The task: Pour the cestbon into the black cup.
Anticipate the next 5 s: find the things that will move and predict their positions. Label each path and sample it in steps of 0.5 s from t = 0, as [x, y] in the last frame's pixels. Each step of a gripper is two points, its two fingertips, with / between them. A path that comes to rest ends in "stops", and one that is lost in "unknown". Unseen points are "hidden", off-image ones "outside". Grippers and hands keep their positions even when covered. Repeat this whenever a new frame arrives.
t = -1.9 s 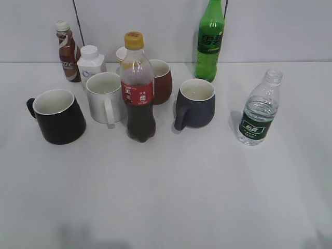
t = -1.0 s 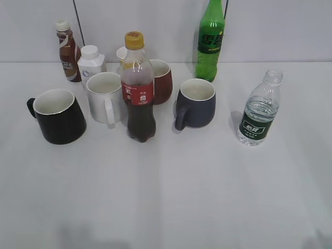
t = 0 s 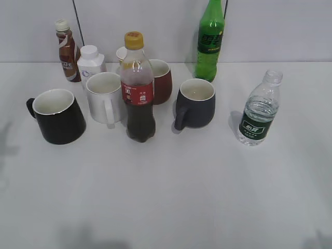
black mug: [59, 116] [59, 116] [59, 116] [59, 116] [60, 116] [67, 118] [73, 120] [78, 121] [69, 126] [43, 120] [61, 114]
robot's left gripper: outside outside [4, 104]/[19, 112] [14, 110]/[28, 118] [27, 103]/[41, 111] [40, 111]/[53, 119] [45, 109]/[56, 117] [66, 101]/[68, 103] [57, 104]/[59, 106] [14, 101]/[17, 102] [28, 90]/[31, 91]
robot's right gripper: outside outside outside outside outside outside outside outside outside outside [301, 104]/[327, 99]

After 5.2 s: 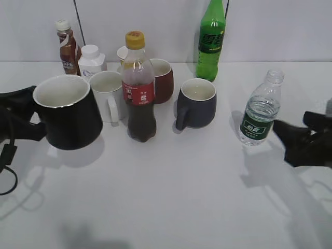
black mug: [67, 112] [72, 116] [73, 120] [88, 134] [102, 148] [119, 151] [136, 153] [152, 152] [155, 150] [155, 146] [126, 129]
clear Cestbon water bottle: [260, 110] [260, 109] [261, 108] [268, 105] [228, 117] [215, 106] [207, 97] [205, 92] [205, 92] [207, 97] [221, 81]
robot's left gripper: [39, 92]/[42, 93] [44, 94]/[47, 95] [45, 100]/[48, 101] [59, 113]/[62, 114] [73, 124]/[75, 125] [98, 117]/[101, 119] [117, 117]/[120, 119] [131, 117]/[133, 119] [131, 116]/[133, 118] [131, 114]/[133, 116] [103, 100]/[106, 101]
robot's right gripper: [275, 129]/[303, 121] [253, 141]/[283, 134] [243, 111]/[263, 108] [248, 111]/[271, 103] [212, 126]/[232, 107] [199, 111]/[213, 86] [200, 108]/[207, 79] [203, 101]/[204, 72] [204, 86]/[203, 58] [205, 98]/[207, 70] [203, 88]/[224, 66]

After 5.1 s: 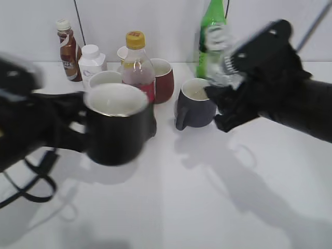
black mug: [117, 124] [52, 99] [40, 103] [63, 113] [65, 116] stops
clear Cestbon water bottle: [226, 76] [272, 80] [277, 83] [269, 98] [264, 106] [262, 108] [258, 109] [254, 111] [254, 113] stops
robot's left gripper: [80, 98]/[83, 99] outside [10, 100]/[13, 101] [37, 103]/[39, 103] [36, 108]/[40, 108] [31, 119]/[39, 120] [26, 129]/[38, 131] [19, 121]/[31, 123] outside/[12, 90] outside outside
robot's right gripper: [212, 91]/[235, 73] [272, 74]/[299, 69] [256, 88]/[280, 84] [251, 100]/[274, 96] [246, 110]/[269, 107] [246, 110]/[268, 108] [239, 112]/[261, 108] [235, 110]/[263, 104] [251, 57]/[284, 50] [321, 21]/outside outside

